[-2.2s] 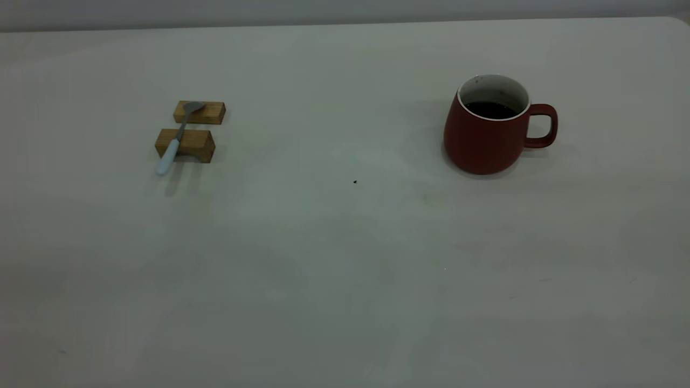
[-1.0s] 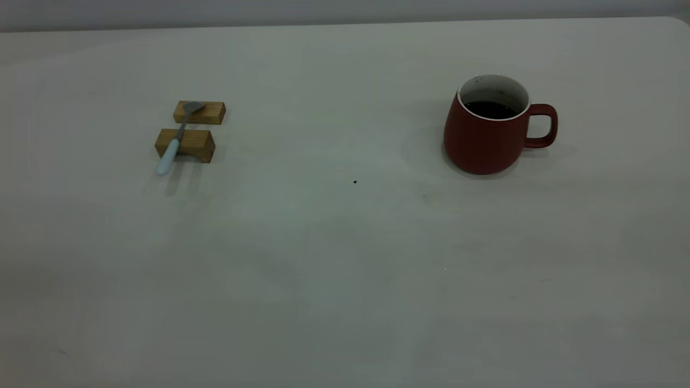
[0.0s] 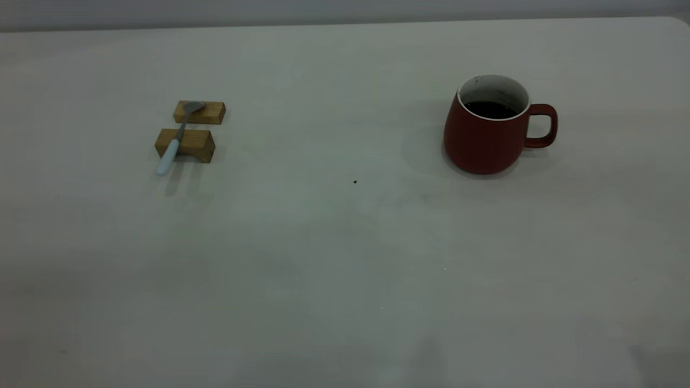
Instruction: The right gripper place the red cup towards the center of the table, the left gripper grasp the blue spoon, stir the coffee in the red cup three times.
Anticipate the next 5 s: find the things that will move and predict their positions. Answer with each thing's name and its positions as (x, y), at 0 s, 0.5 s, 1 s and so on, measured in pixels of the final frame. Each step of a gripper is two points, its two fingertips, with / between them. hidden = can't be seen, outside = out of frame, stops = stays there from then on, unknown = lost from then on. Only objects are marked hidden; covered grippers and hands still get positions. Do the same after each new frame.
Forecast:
red cup of coffee: (492, 125) (492, 125) (492, 125) (489, 124) (440, 121) (359, 120) (344, 123) stops
robot's right gripper: outside (638, 29)/(675, 10) (563, 94)/(574, 69) (561, 136)/(560, 106) (480, 141)/(479, 110) (383, 140)/(384, 108) (426, 86)/(434, 75) outside outside outside outside

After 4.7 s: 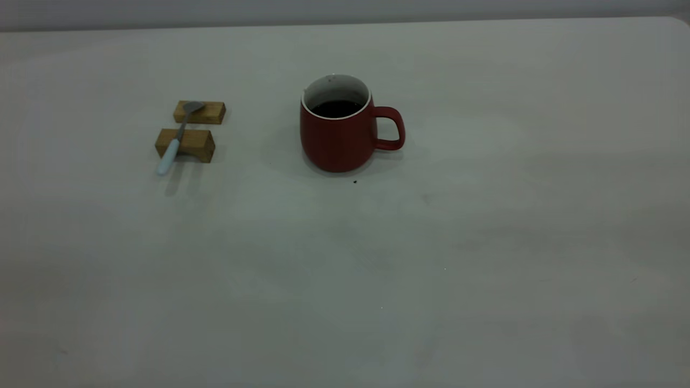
blue-handled spoon: (179, 137) (179, 137) (179, 137) (179, 137) (179, 137) (179, 137) (179, 137) (179, 137) (179, 137) (178, 137) (185, 75)
robot's left gripper: outside outside outside outside outside (0, 91)/(57, 86) (110, 139)/(154, 138) (145, 159)/(186, 158) (154, 173)/(194, 172) (167, 170)/(194, 169) (177, 131)/(186, 130)

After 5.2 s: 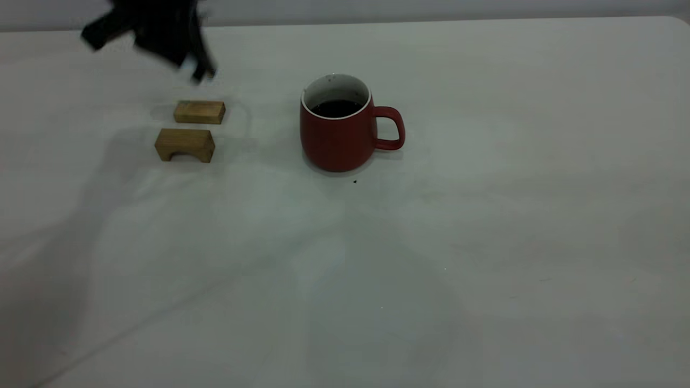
blue-handled spoon: (188, 47) (254, 1) (277, 7) (310, 32) (344, 56) (347, 67) (345, 74) (342, 81) (339, 77) (349, 79) (356, 78)
robot's left gripper: (202, 82)/(211, 78) outside outside (376, 1)/outside (383, 52)/(381, 47) (380, 76)/(379, 71) (385, 72)/(383, 66) (397, 89)/(396, 83) (375, 69)/(374, 63) (395, 70)/(394, 65) (352, 70)/(351, 65)

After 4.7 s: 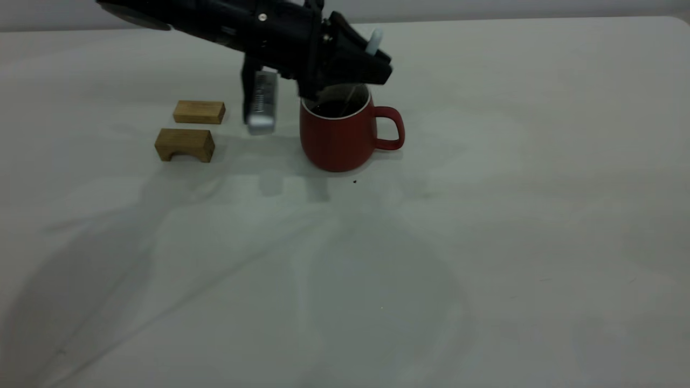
robot's left gripper: (385, 85)/(384, 79) (368, 59)/(367, 53) (391, 80)/(390, 73) (374, 85)/(373, 80) (379, 90)/(377, 75) (380, 94)/(382, 64) (384, 48)/(388, 15) (338, 59)/(365, 12) outside outside outside

